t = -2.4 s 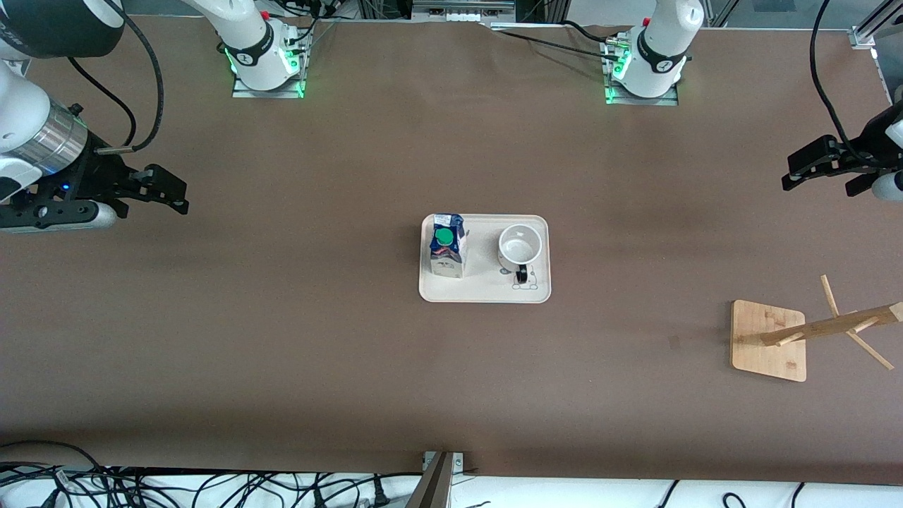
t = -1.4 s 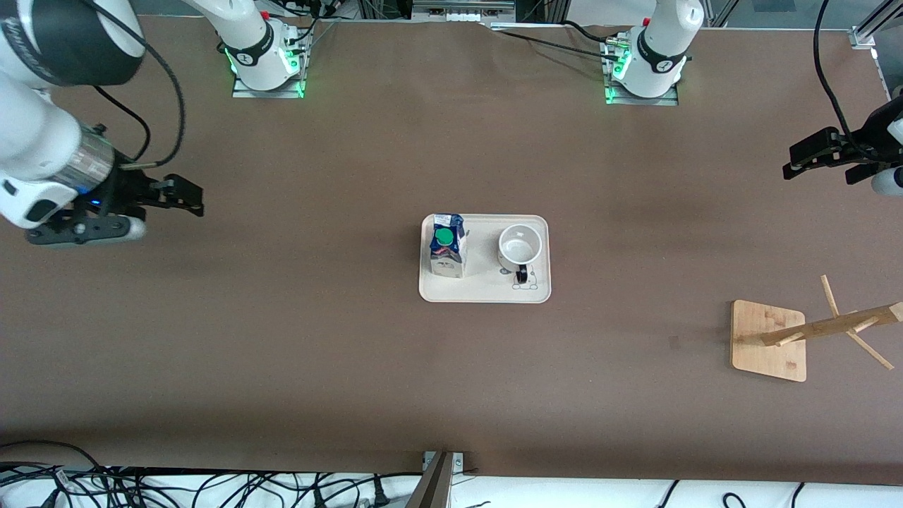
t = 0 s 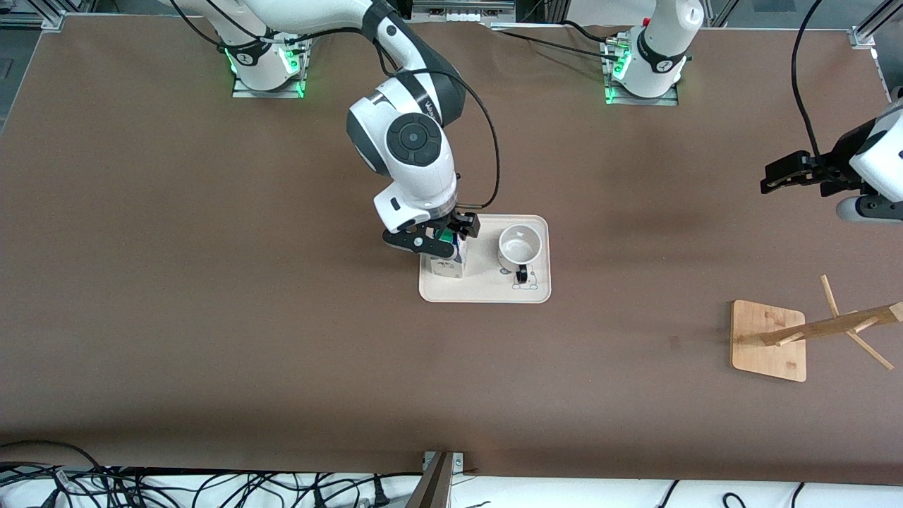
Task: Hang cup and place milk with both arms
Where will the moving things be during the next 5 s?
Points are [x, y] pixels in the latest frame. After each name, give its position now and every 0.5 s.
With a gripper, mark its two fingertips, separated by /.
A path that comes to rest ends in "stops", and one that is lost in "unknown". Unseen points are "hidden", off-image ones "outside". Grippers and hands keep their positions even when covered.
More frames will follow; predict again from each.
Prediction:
blue and white milk carton: [447, 246] [445, 247] [426, 251] [342, 261] [289, 265] [272, 264] [259, 262] [260, 255] stops
white smiley cup: [519, 250] [519, 250] [519, 250] [519, 250] [519, 250] [519, 250] [519, 250] [519, 248] [518, 243] [525, 244] [549, 257]
robot's left gripper: [764, 188]/[820, 191] [751, 192]/[805, 196] [700, 210]/[746, 215] [644, 228]/[687, 237] [547, 221]/[586, 239] [483, 205]/[517, 221] [482, 214]/[517, 228] [484, 218]/[519, 232] [488, 222]/[509, 231] [493, 228]/[495, 229] [505, 238]/[507, 239]
robot's right gripper: [421, 224]/[462, 235] [431, 223]/[462, 230] [433, 231]/[446, 234] [336, 241]/[350, 242] [246, 256]/[260, 256] [241, 254]/[257, 254] [224, 255]/[262, 257] [188, 263]/[233, 263] [142, 245]/[194, 244] [115, 189]/[169, 189] [120, 194]/[174, 194]

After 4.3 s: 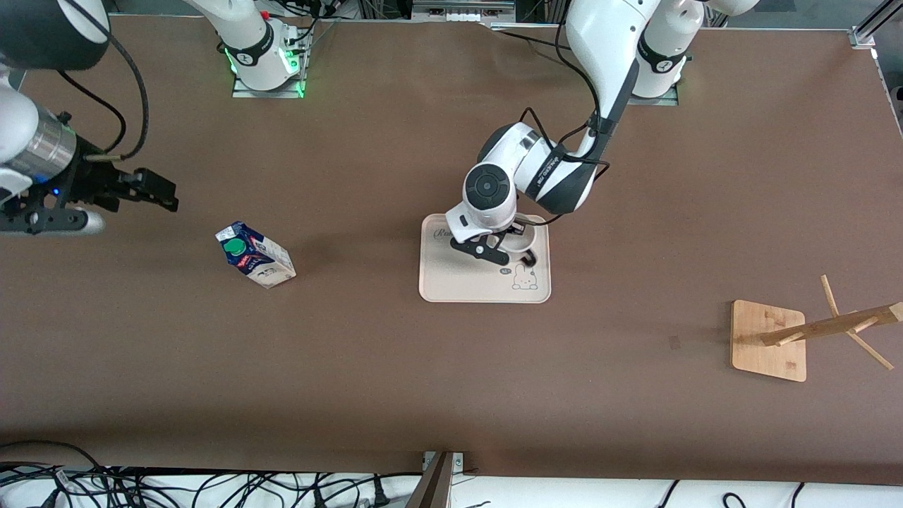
white smiley cup: [518, 240] [541, 253] [617, 283] [726, 319] [768, 322] [779, 314] [790, 305] [798, 306] [814, 311] [824, 312] [826, 313]
robot's left gripper: [495, 226]/[499, 228] [491, 234]/[494, 235] [583, 258]/[587, 260] [713, 295]/[717, 296] [780, 303]/[784, 304] [802, 299]/[806, 300] [779, 276]/[783, 277] [783, 276]/[786, 278] [802, 282]/[806, 284] [812, 282]/[816, 284] [821, 286]/[826, 289]

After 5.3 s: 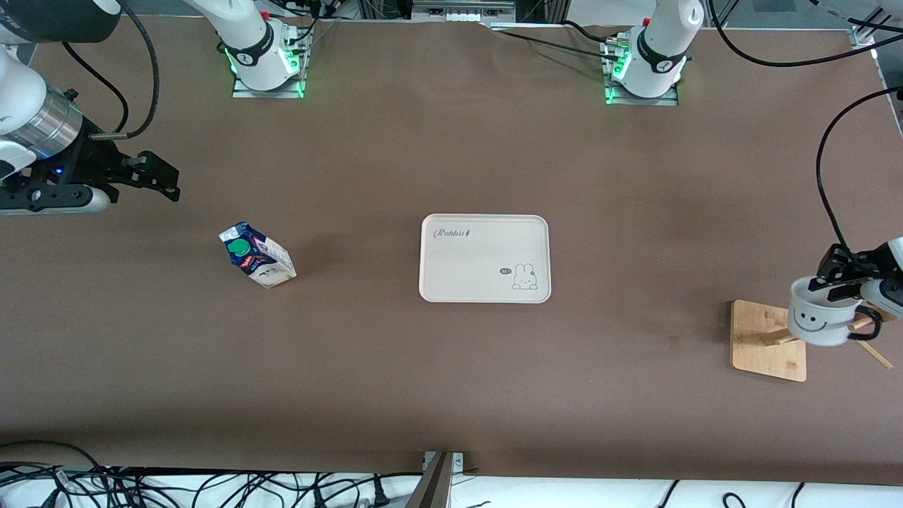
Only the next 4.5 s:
white smiley cup: [827, 313] [830, 325] [832, 335] [830, 332] stops
robot's left gripper: [813, 286]/[829, 295] [805, 247]/[855, 271] [809, 215]/[862, 218] [807, 208]/[862, 209] [781, 207]/[840, 211] [781, 201]/[841, 207] [761, 194]/[817, 196] [770, 179]/[826, 179] [792, 175]/[850, 172] [788, 173]/[848, 174]

